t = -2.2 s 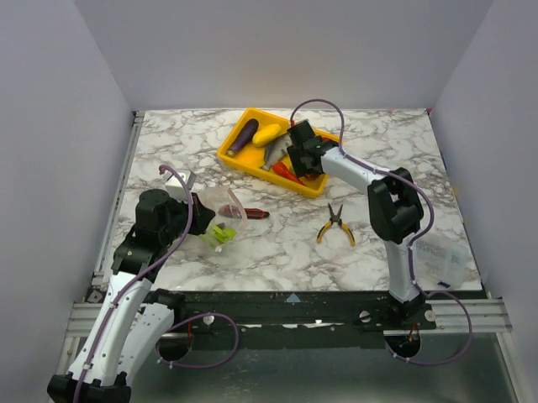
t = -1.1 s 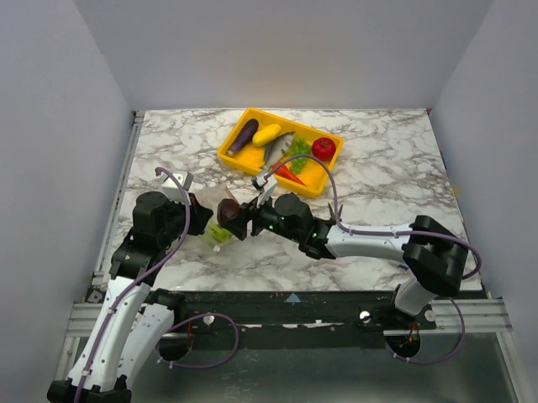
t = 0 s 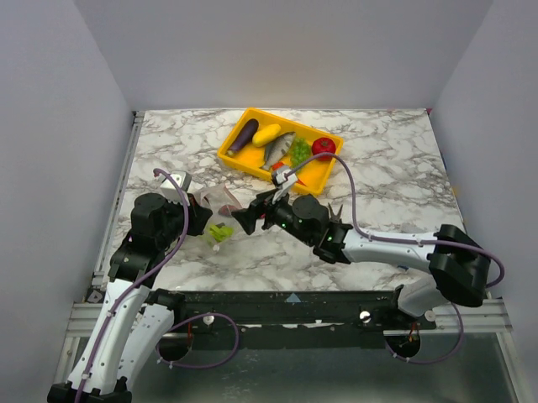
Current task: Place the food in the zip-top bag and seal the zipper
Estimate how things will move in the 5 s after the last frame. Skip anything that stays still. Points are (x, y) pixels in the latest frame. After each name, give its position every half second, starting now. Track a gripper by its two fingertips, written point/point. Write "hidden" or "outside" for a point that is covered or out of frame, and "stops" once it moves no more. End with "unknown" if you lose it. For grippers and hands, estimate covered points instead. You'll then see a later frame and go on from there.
red tomato: (324, 149) (324, 149) hidden hidden hidden hidden hidden (258, 196) (227, 207) hidden (192, 238)
robot's right gripper: (233, 211)/(255, 196) (272, 187)/(299, 182) (294, 151)/(321, 152) (306, 143)/(331, 142) (309, 149)/(333, 146) (313, 150)/(330, 147) (301, 150)/(320, 149) (250, 212)/(257, 208) (223, 213)/(232, 207) (204, 226)/(219, 217) (216, 224)/(232, 214)

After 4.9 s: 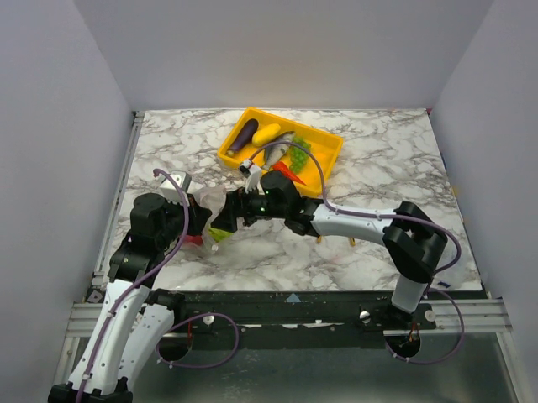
orange-red carrot: (288, 174) hidden (288, 174) (286, 174) (283, 173) (283, 174) (283, 174) (287, 174) (295, 175) (302, 172) (300, 166)
robot's right gripper: (212, 225)/(228, 215) (238, 199)/(260, 191) (274, 150)/(301, 153) (263, 160)/(288, 163) (269, 169)/(282, 172) (280, 167)/(284, 167) (279, 156)/(293, 157) (269, 169)/(292, 168) (285, 177)/(306, 174) (300, 175)/(310, 174) (299, 157)/(305, 156)

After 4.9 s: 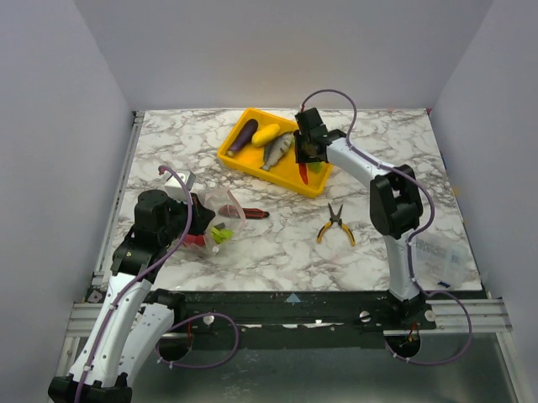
orange-red carrot: (303, 167) (289, 163) (241, 225) (229, 224) (223, 222) (223, 224) (223, 225) (224, 223) (219, 209) (218, 225) (218, 224)
robot's right gripper: (299, 160)/(305, 160) (284, 160)/(289, 160) (237, 222)/(241, 220) (220, 220)/(226, 219) (211, 210)/(227, 212) (227, 222)/(238, 221) (226, 228)/(236, 226) (229, 227)/(229, 227) (216, 211)/(217, 211) (217, 216)/(230, 214) (277, 158)/(303, 158)

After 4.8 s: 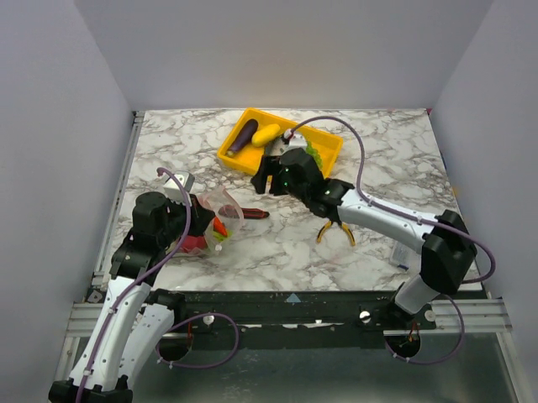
green grape bunch: (307, 154) (307, 154) (307, 154) (306, 149) (291, 164) (252, 220) hidden hidden (208, 230) stops
robot's right gripper: (254, 179)/(276, 178) (298, 149)/(323, 148) (298, 155)/(312, 153) (310, 148)/(310, 148) (292, 159)/(292, 159) (243, 212)/(243, 212) (202, 209)/(203, 209) (204, 216)/(215, 216) (230, 199)/(246, 197) (257, 137)/(278, 147) (248, 134)/(266, 147)

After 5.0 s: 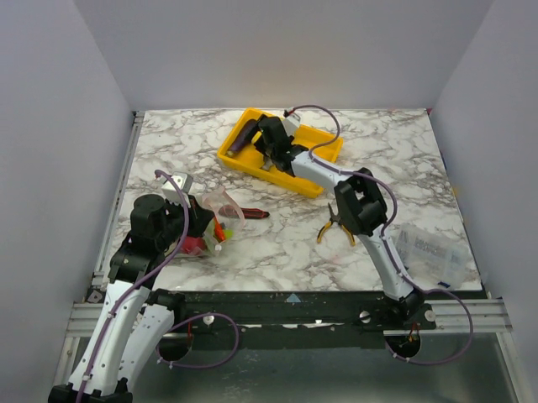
clear zip-top bag: (209, 224) (209, 224) (209, 224) (210, 225) (210, 225) (207, 227) (205, 228) (206, 231) (213, 227) (225, 226) (238, 228)
red tomato: (192, 243) (193, 243) (193, 243) (193, 243) (193, 243) (189, 244) (186, 244) (187, 248) (207, 249) hidden hidden
orange-red carrot: (218, 228) (218, 228) (218, 228) (218, 228) (219, 228) hidden hidden hidden (224, 213) (230, 218) (240, 225)
green grape bunch: (208, 230) (208, 230) (208, 230) (209, 231) (209, 232) (205, 236) (202, 241) (204, 243) (222, 241) (236, 240) (244, 240)
yellow mango: (266, 135) (268, 134) (272, 133) (264, 164) (245, 209) (230, 218) (215, 227) (219, 229) (219, 223) (224, 225) (231, 230)
green leafy celery: (221, 235) (221, 236) (221, 236) (222, 236) (221, 237) (216, 240) (210, 243) (211, 246) (224, 247) (241, 246) (256, 242)
robot's left gripper: (213, 212)/(213, 212) (214, 212)/(214, 212) (214, 212)/(214, 212) (214, 212)/(214, 212) (214, 212)/(215, 213) (214, 212)/(215, 213) (214, 214)/(214, 214) (214, 216)/(215, 216) (212, 217)/(212, 217) (220, 213)/(220, 213) (225, 221)/(230, 215)
robot's right gripper: (248, 134)/(266, 147) (253, 129)/(266, 143) (266, 136)/(269, 140) (268, 145)/(275, 146) (253, 223)/(257, 219) (213, 230)/(218, 226) (204, 228)/(222, 222) (234, 221)/(253, 214) (240, 227)/(240, 227) (221, 199)/(221, 199) (224, 213)/(224, 213)

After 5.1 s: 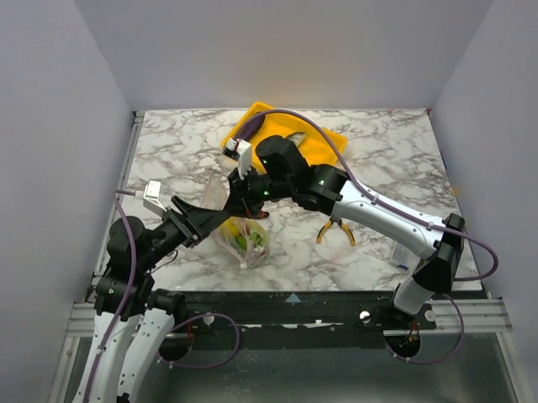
clear zip-top bag: (239, 228) (234, 233) (237, 234) (235, 226) (230, 223) (240, 222) (247, 223) (252, 223) (253, 216) (255, 228) (255, 223)
red tomato: hidden hidden hidden hidden (240, 247) (255, 234) (257, 235) (260, 235) (258, 236) (255, 250) (261, 248)
orange-red carrot: (244, 227) (235, 237) (237, 234) (244, 223) (239, 220) (239, 209) (242, 211) (246, 213) (251, 217) (256, 228) hidden
green grape bunch: (243, 240) (240, 245) (244, 245) (236, 233) (231, 228) (234, 214) (241, 216) (248, 217) (256, 206) (265, 229) (263, 224)
yellow mango: (232, 228) (218, 230) (227, 228) (229, 218) (223, 218) (224, 212) (229, 215) (235, 217) (239, 206) (242, 213) (244, 211)
green leafy celery: (256, 241) (250, 249) (250, 249) (252, 246) (250, 247) (263, 233) (267, 233) (270, 233) (267, 238) (264, 250) (261, 253)
robot's left gripper: (222, 219)/(229, 211) (213, 210)/(223, 192) (219, 203)/(219, 202) (217, 203)/(217, 202) (212, 211)/(216, 201) (207, 203)/(221, 214) (232, 215)/(239, 238) (232, 223)/(235, 230) (239, 220)/(240, 220) (247, 219)/(247, 220) (251, 216)/(251, 217)
robot's right gripper: (222, 214)/(222, 214) (217, 229)/(217, 229) (207, 239)/(228, 217) (245, 267)/(262, 235) (239, 229)/(240, 229) (248, 216)/(248, 216) (255, 218)/(255, 218) (257, 216)/(257, 216) (274, 212)/(285, 195) (276, 231)/(282, 206) (256, 237)/(272, 212)

